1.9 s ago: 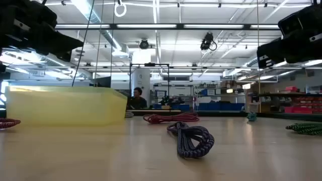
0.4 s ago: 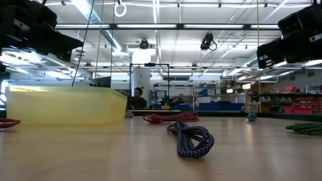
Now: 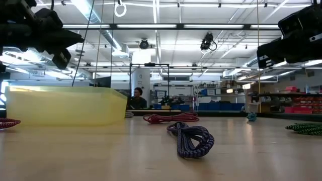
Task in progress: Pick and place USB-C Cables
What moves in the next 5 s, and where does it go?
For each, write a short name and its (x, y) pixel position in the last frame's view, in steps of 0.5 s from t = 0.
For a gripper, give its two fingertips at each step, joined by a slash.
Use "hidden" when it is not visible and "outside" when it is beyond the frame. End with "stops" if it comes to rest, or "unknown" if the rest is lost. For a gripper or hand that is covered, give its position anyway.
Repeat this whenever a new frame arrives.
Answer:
robot's left gripper: (81, 39)/(81, 37) (82, 17)/(81, 16) outside outside (88, 28)/(88, 28) (92, 14)/(92, 14) (55, 22)/(55, 21) (40, 19)/(40, 19) outside outside outside
robot's right gripper: (259, 49)/(258, 49) (259, 49)/(258, 49) (256, 46)/(255, 46) outside outside outside outside outside outside outside outside

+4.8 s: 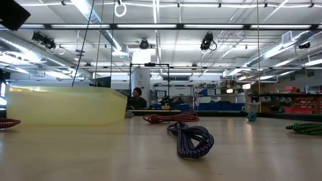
red braided cable bundle: (6, 123) (6, 123) (7, 122) (8, 123) (8, 124) (8, 123) (8, 123) (29, 91) (81, 11) (91, 44) (95, 57)
robot's left gripper: outside outside outside outside outside outside outside outside (83, 15)/(84, 14) (91, 48)/(92, 48) (90, 60)/(89, 60)

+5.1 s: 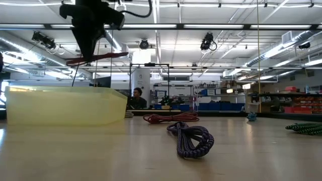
red braided cable bundle: (96, 59) (99, 66) hidden hidden hidden hidden hidden hidden hidden hidden hidden
translucent yellow plastic bin: (66, 106) (66, 106) (66, 106) (66, 106) (65, 106) (65, 106) (82, 106) (88, 106) stops
robot's left gripper: (90, 62)/(90, 62) (94, 69)/(94, 69) (83, 95)/(83, 95) (85, 107)/(85, 107) (89, 112)/(89, 112) (85, 119)/(85, 119) (101, 111)/(98, 112) (111, 74)/(114, 69) (127, 27)/(130, 22) (104, 6)/(109, 2) (91, 5)/(95, 1)
robot's right gripper: outside outside outside outside outside outside outside outside (197, 22)/(197, 27) (192, 61)/(190, 64) (180, 95)/(174, 97)

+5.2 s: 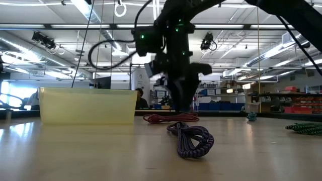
red braided cable bundle: (171, 118) (175, 102) (177, 80) (162, 24) hidden hidden (174, 2) (158, 11) (138, 23) (101, 48) (103, 74)
robot's left gripper: (91, 5)/(95, 1) (91, 5)/(95, 1) (91, 5)/(95, 1) (100, 3)/outside outside outside outside outside (157, 1)/(157, 0) (106, 52)/(106, 51) (112, 84)/(112, 84)
robot's right gripper: (186, 112)/(179, 112) (186, 123)/(181, 123) (192, 93)/(191, 94) (156, 9)/(156, 10) outside outside outside outside outside outside outside

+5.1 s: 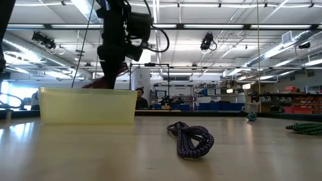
red braided cable bundle: (106, 79) (107, 94) (105, 101) (102, 103) (99, 103) (100, 102) (99, 93) (87, 74) (71, 60) (75, 63) (84, 70)
translucent yellow plastic bin: (88, 106) (88, 106) (88, 106) (88, 106) (87, 106) (84, 106) (84, 106) (82, 106) (78, 106) stops
robot's left gripper: (112, 89)/(112, 89) (110, 103)/(109, 103) (107, 109)/(107, 109) (109, 110)/(109, 110) (103, 109)/(103, 109) (106, 109)/(105, 109) (105, 106)/(104, 106) (93, 85)/(93, 85) (79, 75)/(79, 75) (67, 40)/(66, 40) (79, 78)/(78, 77)

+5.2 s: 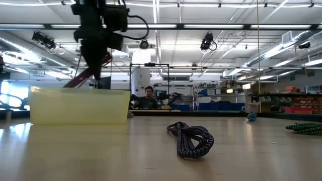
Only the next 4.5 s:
red braided cable bundle: (88, 73) (94, 84) (95, 93) (94, 99) (94, 105) (93, 111) hidden hidden hidden hidden
translucent yellow plastic bin: (79, 106) (79, 106) (79, 106) (84, 106) (89, 106) (93, 107) stops
robot's left gripper: (99, 79)/(99, 79) (96, 93)/(96, 93) (99, 102)/(99, 102) (98, 116)/(98, 116) (102, 121)/(101, 121) (104, 121)/(103, 121) (114, 109)/(114, 108) (140, 72)/(141, 71) (145, 41)/(147, 39) outside
robot's right gripper: outside outside outside outside outside outside outside outside outside (190, 17)/(192, 27)

